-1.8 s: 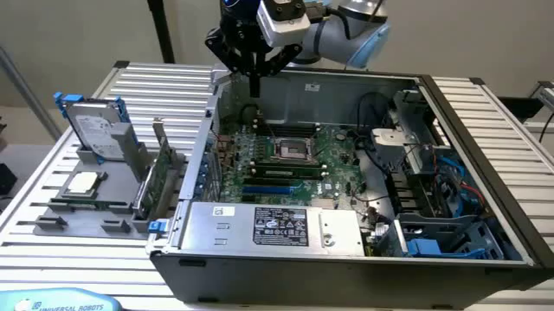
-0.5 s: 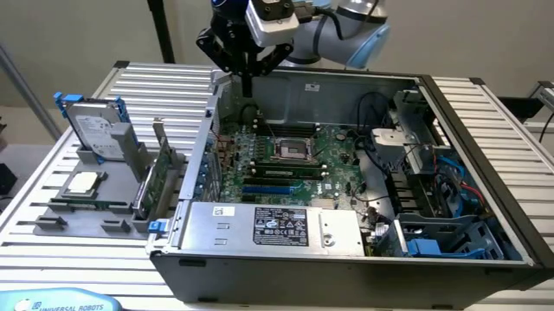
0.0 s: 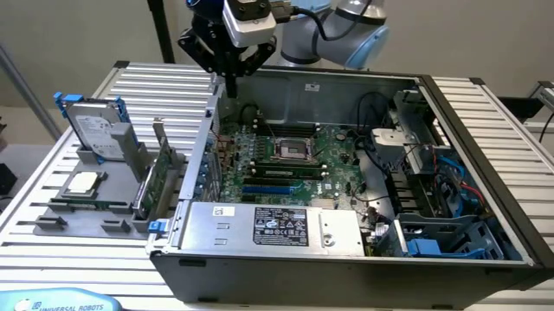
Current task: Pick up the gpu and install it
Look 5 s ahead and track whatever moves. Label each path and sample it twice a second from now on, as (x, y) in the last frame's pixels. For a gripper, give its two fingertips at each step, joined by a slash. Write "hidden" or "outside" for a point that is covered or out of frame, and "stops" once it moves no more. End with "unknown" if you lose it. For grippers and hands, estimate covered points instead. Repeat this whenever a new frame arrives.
gripper: (234, 96)/(233, 96) (218, 97)/(218, 97) (203, 97)/(203, 97) (188, 99)/(187, 99) (172, 101)/(172, 101) (156, 103)/(156, 103) (141, 106)/(140, 106) (129, 110)/(128, 110) (123, 114)/(123, 114) stops

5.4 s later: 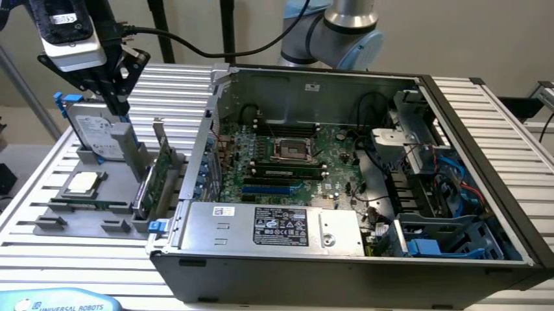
gripper: (125, 114)/(121, 114) (131, 114)/(115, 113) (137, 114)/(108, 112) (139, 118)/(108, 116) (140, 123)/(111, 121) (142, 128)/(113, 126) (144, 132)/(115, 130) (146, 136)/(117, 135) (148, 141)/(120, 139) (150, 145)/(122, 143) (152, 149)/(125, 147)

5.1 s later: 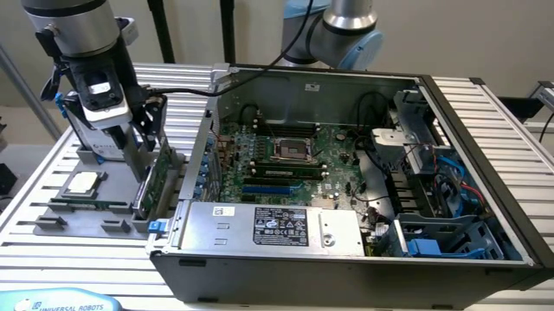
gripper: (152, 150)/(125, 148) (154, 154)/(127, 152) (155, 158)/(129, 156) (157, 162)/(131, 160) (158, 166)/(132, 165) (159, 170)/(134, 169) (160, 174)/(135, 172) (163, 177)/(138, 176) stops

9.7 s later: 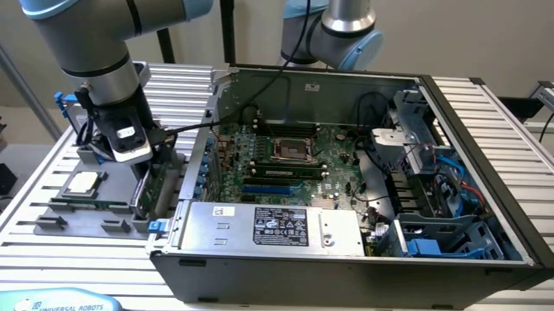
green graphics card: (151, 178) (149, 173) (145, 167) (141, 158) (138, 150) (135, 143) (139, 131) (147, 120) (158, 107) (172, 102) (188, 100)
gripper: (157, 176)/(147, 175) (154, 169)/(144, 168) (150, 160)/(140, 160) (147, 150)/(136, 150) (144, 140)/(133, 140) (141, 129)/(130, 129) (143, 118)/(131, 117) (154, 106)/(142, 105) (166, 92)/(154, 92) (181, 84)/(168, 84) (198, 83)/(185, 82)

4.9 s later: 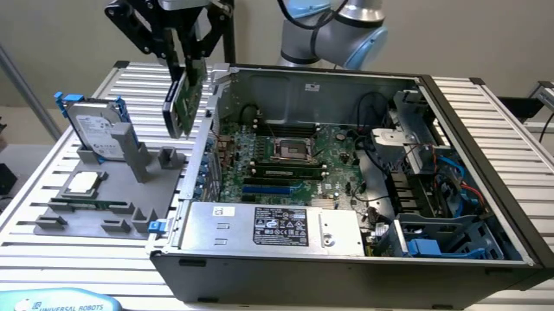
green graphics card: (184, 100) (201, 100) (217, 101) (235, 104) (253, 108) (268, 114) (272, 119) (275, 120) (279, 121) (285, 121) (290, 121)
gripper: (195, 83)/(182, 82) (212, 83)/(199, 83) (229, 84)/(216, 83) (247, 86)/(234, 86) (263, 91)/(251, 91) (276, 96)/(264, 96) (276, 100)/(264, 100) (276, 102)/(264, 102) (280, 102)/(268, 103) (285, 102)/(274, 104) (290, 103)/(278, 104)

